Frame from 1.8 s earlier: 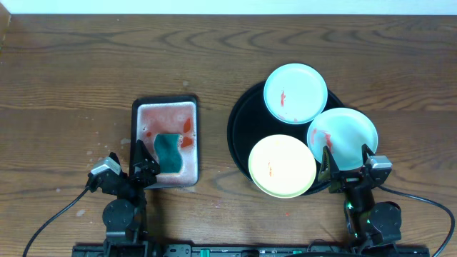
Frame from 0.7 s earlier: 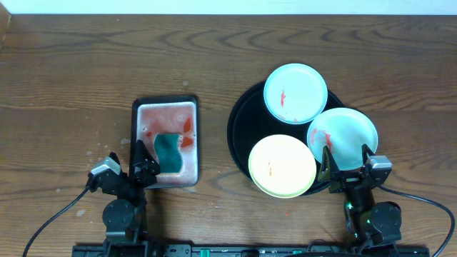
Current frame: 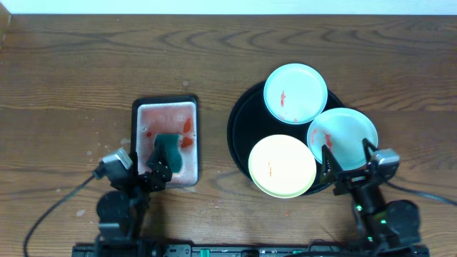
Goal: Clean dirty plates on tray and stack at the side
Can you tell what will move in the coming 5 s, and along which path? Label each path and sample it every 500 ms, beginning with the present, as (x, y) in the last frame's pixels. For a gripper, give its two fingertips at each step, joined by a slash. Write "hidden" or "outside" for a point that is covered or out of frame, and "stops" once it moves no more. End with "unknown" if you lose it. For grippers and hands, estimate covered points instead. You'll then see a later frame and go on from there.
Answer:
green sponge: (168, 153) (168, 153) (169, 154) (166, 156) (165, 159) (173, 156) (172, 155) (175, 148) (221, 141) (255, 146) (253, 143)
yellow plate: (282, 166) (282, 166) (282, 166) (280, 164) (276, 161) (273, 154) (273, 154) (273, 154) (270, 149) (268, 146) (265, 145)
light blue plate: (342, 138) (342, 138) (342, 138) (342, 138) (342, 138) (342, 138) (342, 138) (343, 138) (342, 143) (341, 147) (337, 153)
light blue plate: (296, 94) (296, 94) (296, 94) (296, 94) (296, 94) (296, 94) (296, 94) (296, 94) (302, 94) (306, 94) (309, 96)
left gripper: (133, 153)/(159, 144) (161, 131)/(169, 152) (166, 138)/(171, 154) (166, 143)/(168, 156) (165, 145)/(166, 158) (175, 143)/(175, 158) (174, 144)/(174, 158) (176, 137)/(177, 150) (224, 131)/(221, 144) (259, 138)/(254, 150) (259, 135)/(253, 147)
right gripper: (324, 145)/(365, 139) (318, 153)/(314, 126) (308, 162)/(310, 144) (305, 167)/(308, 155) (304, 165)/(306, 158) (298, 155)/(299, 148) (300, 155)/(301, 148) (299, 155)/(300, 148) (296, 151)/(297, 145) (294, 149)/(295, 143) (291, 149)/(293, 143)

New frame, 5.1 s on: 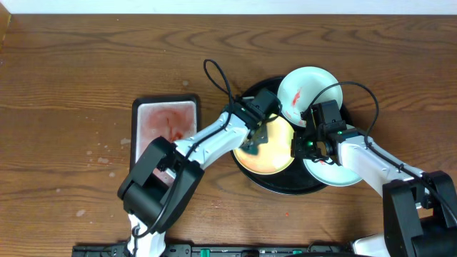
green sponge: (252, 140) (278, 148) (247, 148) (269, 144) (258, 155) (238, 133) (206, 144) (174, 155) stops
yellow plate: (264, 144) (265, 146) (264, 146) (264, 146) (265, 148) (264, 146) (266, 148) (269, 151) (283, 119) (263, 130) (267, 128)
left gripper: (258, 133)/(252, 145) (280, 141)/(276, 153) (253, 141)/(247, 153) (273, 136)/(268, 148) (264, 147)/(258, 159) (244, 125)/(239, 138) (208, 130)/(207, 146) (171, 136)/(176, 153) (166, 135)/(175, 158) stops
right gripper: (291, 149)/(292, 143) (291, 149)/(293, 143) (291, 149)/(293, 143) (291, 149)/(292, 143) (291, 149)/(293, 143) (291, 149)/(292, 143) (294, 150)/(295, 143) (297, 150)/(298, 143) (304, 137)/(306, 131) (276, 145)/(281, 141) (280, 142)/(285, 138)

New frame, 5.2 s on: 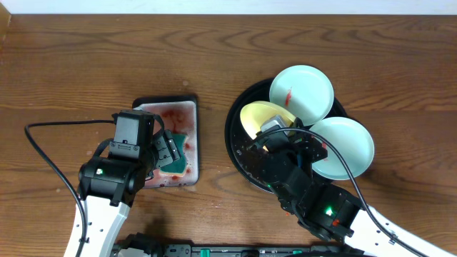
yellow plate: (269, 127) (273, 125) (276, 124) (263, 131) (315, 114) (378, 112) (410, 129) stops
light blue plate: (338, 148) (338, 148) (338, 148) (338, 148) (338, 148) (338, 148) (338, 148) (338, 148) (338, 147) (334, 142) (288, 151)
light blue plate: (301, 96) (301, 96) (301, 96) (301, 96) (301, 96) (301, 96) (301, 96) (301, 96) (300, 95) (293, 91) (292, 90)
right gripper: (282, 141)/(287, 136) (285, 139)/(290, 135) (288, 138)/(293, 134) (282, 146)/(286, 140) (341, 138)/(344, 131) (400, 141)/(403, 134) (415, 153)/(418, 146) (367, 150)/(370, 141) (366, 152)/(371, 143) (360, 156)/(363, 148) (317, 159)/(319, 151)

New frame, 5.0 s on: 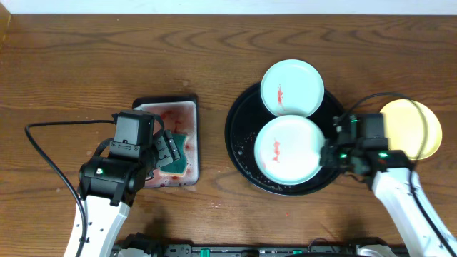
green sponge: (172, 154) (172, 154) (172, 155) (173, 156) (181, 155) (204, 150) (226, 144) (255, 142) (271, 152) (263, 149) (284, 152)
light blue plate: (290, 150) (280, 156) (279, 156) (279, 156) (279, 156) (279, 156) (279, 156) (277, 154) stops
light blue plate: (292, 90) (292, 90) (292, 90) (292, 90) (292, 90) (293, 90) (294, 90) (298, 90) (299, 90) stops
left gripper: (166, 135)/(175, 158) (167, 134)/(176, 158) (170, 137)/(176, 158) (175, 146)/(176, 161) (183, 146)/(183, 160) (206, 141)/(204, 155) (230, 136)/(225, 151) (258, 135)/(253, 149) (275, 145)/(269, 159) (269, 142)/(263, 155) (286, 144)/(282, 157)
right gripper: (320, 158)/(322, 151) (311, 154)/(311, 140) (313, 148)/(311, 130) (313, 149)/(311, 131) (312, 150)/(310, 132) (309, 149)/(308, 136) (306, 149)/(306, 139) (303, 148)/(304, 141) stops

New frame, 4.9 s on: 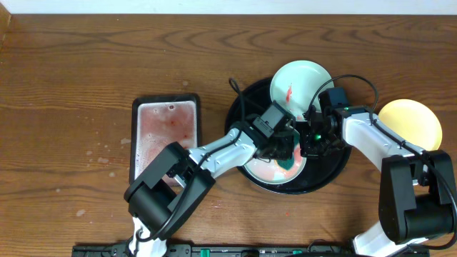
green sponge: (286, 152) (268, 154) (256, 145) (256, 150) (256, 151) (241, 136) (171, 143) (166, 155) stops
light blue plate: (274, 153) (274, 153) (272, 151) (272, 151) (272, 151) (273, 152) (288, 141) (291, 142) (284, 135) stops
left gripper: (288, 144)/(284, 157) (272, 146)/(267, 160) (262, 139)/(256, 151) (263, 144)/(257, 156) (263, 145)/(256, 158) (246, 129)/(240, 143) (175, 134)/(174, 148) (169, 136)/(173, 151) (172, 131)/(179, 154) stops
right gripper: (301, 149)/(301, 142) (301, 149)/(301, 142) (299, 149)/(300, 142) (299, 149)/(300, 142) (298, 149)/(299, 142) (301, 148)/(302, 141) (311, 145)/(311, 138) (309, 148)/(313, 141) (295, 145)/(300, 140) stops

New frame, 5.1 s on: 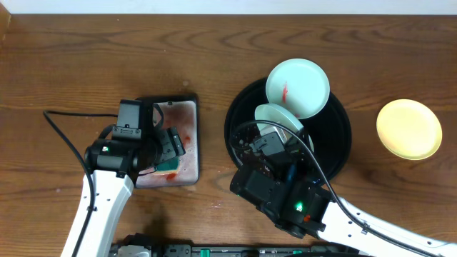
light blue plate: (284, 133) (280, 135) (289, 132) (291, 131) (386, 115) (403, 126) (411, 128) stops
light blue plate: (298, 89) (298, 89) (298, 89) (298, 89) (298, 89) (298, 89) (298, 89) (296, 93) (295, 114) (295, 135) (288, 136)
right gripper: (293, 143)/(298, 138) (291, 146)/(296, 141) (306, 141)/(310, 135) (314, 139)/(316, 132) (413, 136)/(417, 129) (413, 138)/(415, 129) (347, 112)/(346, 92) (320, 106)/(320, 93) (321, 119)/(323, 112) (324, 137)/(325, 129) (319, 142)/(318, 129)

